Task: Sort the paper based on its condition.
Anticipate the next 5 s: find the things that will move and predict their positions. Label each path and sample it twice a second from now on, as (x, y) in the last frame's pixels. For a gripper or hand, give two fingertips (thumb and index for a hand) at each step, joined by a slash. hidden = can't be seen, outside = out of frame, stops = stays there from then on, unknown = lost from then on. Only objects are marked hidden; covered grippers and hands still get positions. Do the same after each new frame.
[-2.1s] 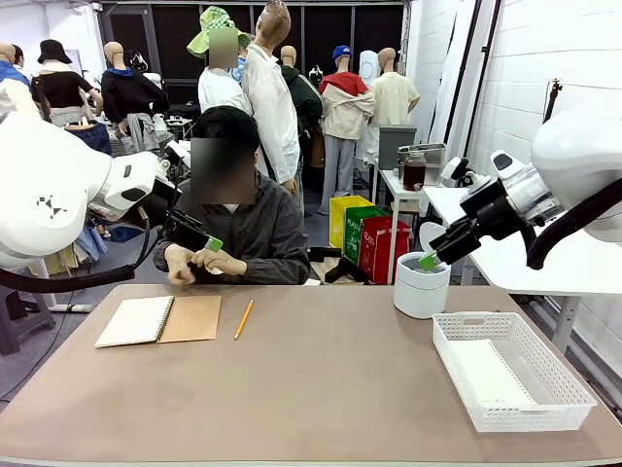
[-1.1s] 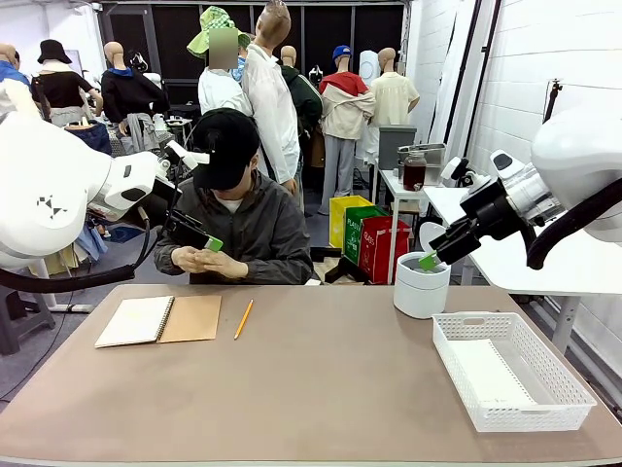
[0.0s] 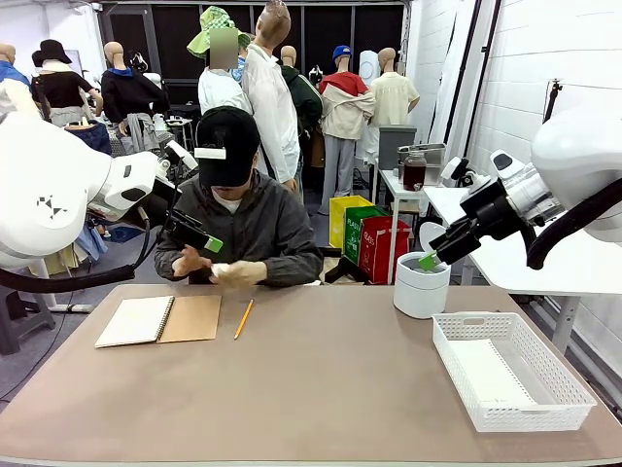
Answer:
crumpled white paper: (221, 272) (273, 332) (291, 364) (290, 369) stops
hand on the left: (194, 252)/(211, 264) (201, 272)/(199, 282) (202, 279)/(193, 288) (200, 278)/(191, 288) (197, 274)/(191, 285) (194, 268)/(192, 281) (194, 267)/(192, 281) (196, 270)/(191, 283) (197, 274)/(190, 285) stops
hand on the right: (218, 269)/(212, 279) (264, 325)/(281, 340) (282, 317)/(302, 330) (273, 290)/(286, 302) (268, 285)/(279, 299) (264, 285)/(275, 299) (258, 288)/(270, 300) (254, 293)/(264, 303) (251, 299)/(259, 306) stops
robot's right gripper: (432, 249)/(422, 265) (432, 249)/(422, 265) (432, 249)/(422, 265) (426, 251)/(415, 269) (387, 260)/(378, 280) (361, 272)/(353, 295) (361, 273)/(353, 296) (342, 288)/(336, 314) (310, 309)/(304, 336) (304, 320)/(297, 347) (303, 321)/(297, 348)

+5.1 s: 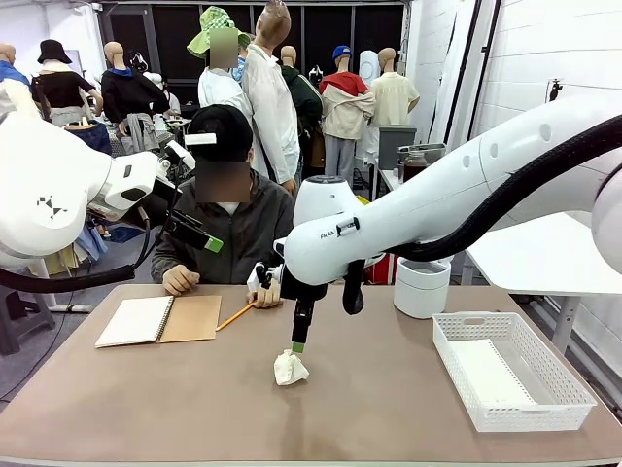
crumpled white paper: (290, 369) (290, 369) (290, 369) (290, 369) (290, 369) (289, 367) (288, 359) (324, 312) (372, 271) (370, 271) (386, 256)
yellow pencil: (236, 315) (236, 315) (238, 313) (232, 305) (211, 289) (208, 291) (203, 294) (193, 294) (184, 310) stops
hand on the left: (198, 276)/(190, 287) (198, 276)/(190, 287) (197, 274)/(190, 286) (196, 272)/(190, 285) (200, 275)/(191, 286) (202, 275)/(191, 285) (200, 283)/(191, 290) (199, 288)/(193, 296) (191, 296)/(189, 307) (186, 275)/(179, 282) (191, 268)/(182, 261)
hand on the right: (249, 300)/(258, 306) (249, 300)/(258, 306) (248, 298)/(257, 305) (241, 291)/(248, 298) (226, 279)/(229, 287) (222, 280)/(225, 287) (220, 279)/(223, 286) (207, 280)/(212, 288) (201, 287)/(209, 294) stops
robot's right gripper: (303, 322)/(297, 349) (294, 340)/(287, 367) (292, 344)/(285, 370) (288, 351)/(281, 378) (289, 354)/(283, 380) (289, 363)/(285, 379) (286, 363)/(284, 370) (325, 312)/(322, 317) (370, 275)/(366, 280) (369, 274)/(365, 280) (385, 257)/(381, 263)

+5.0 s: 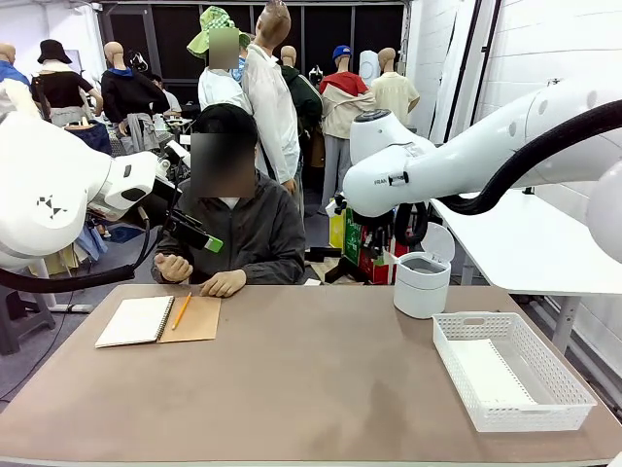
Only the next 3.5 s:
crumpled white paper: (386, 256) (408, 248) (419, 248) (423, 253) (421, 256) (420, 264) hidden hidden
hand on the right: (200, 290)/(209, 295) (197, 283)/(204, 287) (190, 284)/(197, 286) outside outside outside outside outside
robot's right gripper: (385, 257)/(381, 263) (408, 247)/(403, 252) (420, 249)/(415, 254) (425, 253)/(420, 259) (424, 251)/(415, 260) (427, 239)/(408, 259) (425, 234)/(405, 255) (425, 234)/(404, 255)

